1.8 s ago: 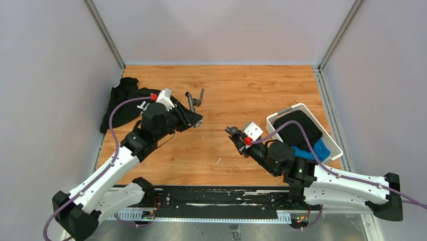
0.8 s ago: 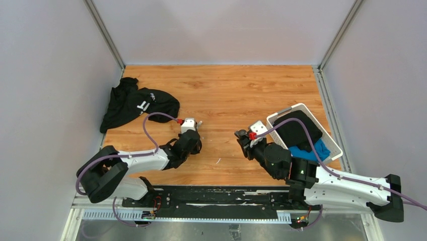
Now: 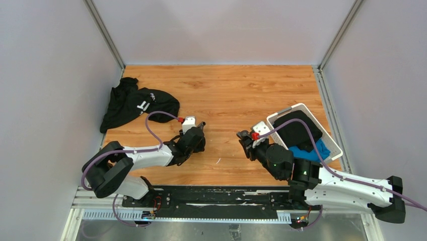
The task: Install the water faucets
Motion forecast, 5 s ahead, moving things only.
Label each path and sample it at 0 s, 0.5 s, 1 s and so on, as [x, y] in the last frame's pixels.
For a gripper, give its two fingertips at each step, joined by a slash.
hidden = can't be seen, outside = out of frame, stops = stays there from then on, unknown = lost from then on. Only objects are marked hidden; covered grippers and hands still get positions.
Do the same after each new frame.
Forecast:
metal faucet with lever handle: [199, 130] [199, 130] hidden hidden hidden hidden [191, 103] [191, 105] [190, 105] stops
metal tee pipe fitting: [243, 135] [243, 135] [241, 136] [240, 136] [240, 136] [240, 136] [238, 135] [218, 139] [211, 135] [204, 131] [200, 135]
robot's left gripper: [193, 142]/[203, 142] [192, 142]/[203, 142] [192, 140]/[205, 141] [193, 143]/[202, 144] [191, 144]/[199, 146] [194, 144]/[198, 145] [192, 120]/[197, 119] stops
robot's right gripper: [241, 139]/[246, 135] [241, 139]/[246, 135] [239, 139]/[245, 136] [239, 140]/[244, 136] [238, 140]/[244, 136] [238, 140]/[244, 136] [235, 139]/[240, 135] [215, 143]/[219, 137] [201, 141]/[206, 135] [198, 133]/[203, 128] [195, 138]/[200, 132]

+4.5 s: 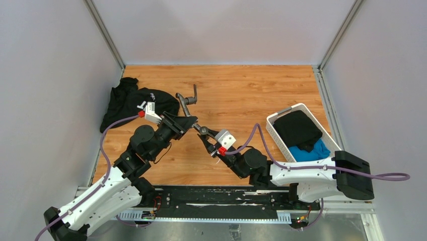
metal faucet with lever handle: [187, 106] [187, 106] [186, 105] [184, 105] [183, 105] [181, 106] [180, 107] [184, 108] [185, 109] [186, 114] [192, 125]
metal tee pipe fitting: [204, 131] [200, 136] [198, 134] [199, 132] [198, 132] [193, 133] [190, 136] [193, 138] [201, 139] [215, 139] [225, 138]
robot's left gripper: [194, 118]/[195, 116] [194, 118]/[195, 116] [193, 118]/[194, 116] [193, 118]/[194, 116] [192, 117]/[193, 115] [189, 116]/[191, 114] [188, 119]/[190, 117] [192, 121]/[194, 119] [193, 122]/[195, 120] [189, 129]/[193, 129] [190, 140]/[195, 140]
robot's right gripper: [198, 133]/[203, 128] [195, 138]/[200, 133] [193, 136]/[198, 131] [195, 133]/[200, 128] [195, 131]/[201, 126] [191, 130]/[196, 127] [189, 134]/[193, 130] [193, 134]/[194, 131] [197, 139]/[197, 137] [221, 135]/[223, 132] [230, 136]/[233, 133]

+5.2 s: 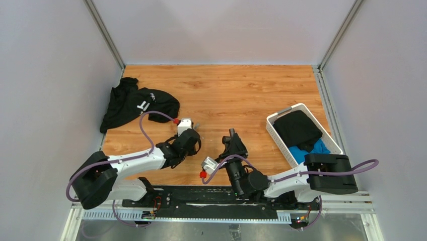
metal faucet with lever handle: [195, 131] [196, 131] hidden hidden hidden hidden hidden hidden hidden [185, 103] [187, 103]
metal tee pipe fitting: [230, 138] [232, 138] [232, 138] [232, 138] [232, 138] [232, 138] [232, 138] [232, 138] [226, 143] [214, 151] [206, 151]
robot's left gripper: [189, 145]/[194, 145] [191, 146]/[195, 146] [189, 149]/[197, 148] [187, 148]/[197, 148] [185, 144]/[197, 145] [186, 147]/[195, 149] [187, 147]/[194, 149] [189, 148]/[192, 149] [191, 143]/[195, 143] [189, 116]/[192, 114] [198, 122]/[200, 119]
robot's right gripper: [231, 136]/[233, 133] [232, 137]/[235, 134] [232, 136]/[235, 134] [232, 136]/[235, 134] [232, 137]/[235, 134] [232, 137]/[235, 134] [233, 137]/[236, 134] [233, 137]/[236, 134] [234, 139]/[239, 136] [216, 149]/[220, 144] [206, 152]/[206, 150]

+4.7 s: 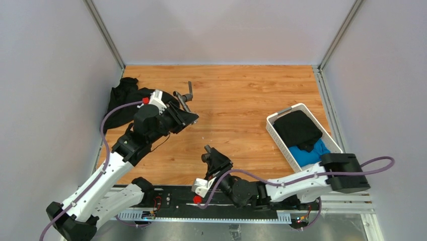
metal tee pipe fitting: [208, 154] [204, 148] [200, 143] [199, 139] [198, 136] [201, 135] [203, 135] [202, 137] [201, 139] [200, 137] [199, 135]
robot's right gripper: [209, 152]/[211, 148] [203, 145]/[203, 143] [201, 140]/[201, 138] [199, 133]/[200, 132] [201, 130]/[202, 128] [204, 128]/[205, 126] [203, 132]/[204, 130] [202, 138]/[204, 136] [201, 137]/[203, 135] [200, 133]/[202, 131] [200, 133]/[201, 131]

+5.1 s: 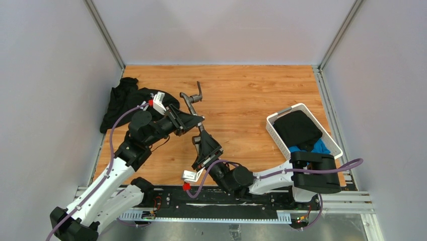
metal faucet with lever handle: [191, 104] [192, 103] [193, 104] [189, 107] [179, 111] [176, 114] [175, 115] stops
metal tee pipe fitting: [199, 135] [199, 135] [199, 135] [206, 136] [216, 135] hidden hidden hidden hidden [232, 135] hidden
robot's left gripper: [202, 120]/[203, 118] [202, 119]/[203, 117] [202, 121]/[203, 119] [202, 124]/[203, 122] [183, 130]/[186, 129] [178, 133]/[182, 131] stops
robot's right gripper: [200, 133]/[202, 130] [199, 133]/[201, 130] [198, 133]/[200, 130] [201, 136]/[203, 133] [225, 126]/[230, 122] [236, 141]/[241, 139] [242, 149]/[247, 147] [243, 150]/[249, 149] [242, 151]/[250, 148] [239, 150]/[249, 146] [232, 146]/[244, 139]

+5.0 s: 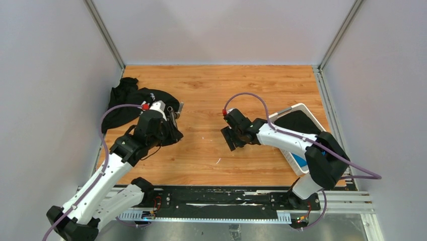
metal faucet with lever handle: [175, 118] [182, 129] [185, 128] [187, 128] [194, 131] [195, 132] hidden hidden [196, 137] [205, 136] [211, 139]
robot's left gripper: [178, 135]/[182, 134] [182, 147]/[186, 146] [184, 145]/[188, 145] [184, 143]/[189, 142] [179, 142]/[192, 140] [178, 136]/[192, 135] [190, 135]/[201, 138] [193, 136]/[200, 138] [198, 135]/[199, 135] [206, 135]/[208, 135] [213, 140]/[214, 140]
robot's right gripper: [232, 146]/[244, 139] [236, 146]/[249, 141] [238, 147]/[251, 142] [239, 149]/[254, 144] [235, 149]/[250, 144] [234, 145]/[248, 141] [234, 144]/[248, 139] [236, 143]/[250, 139] [239, 144]/[253, 139] [240, 142]/[254, 138] [230, 133]/[242, 134]

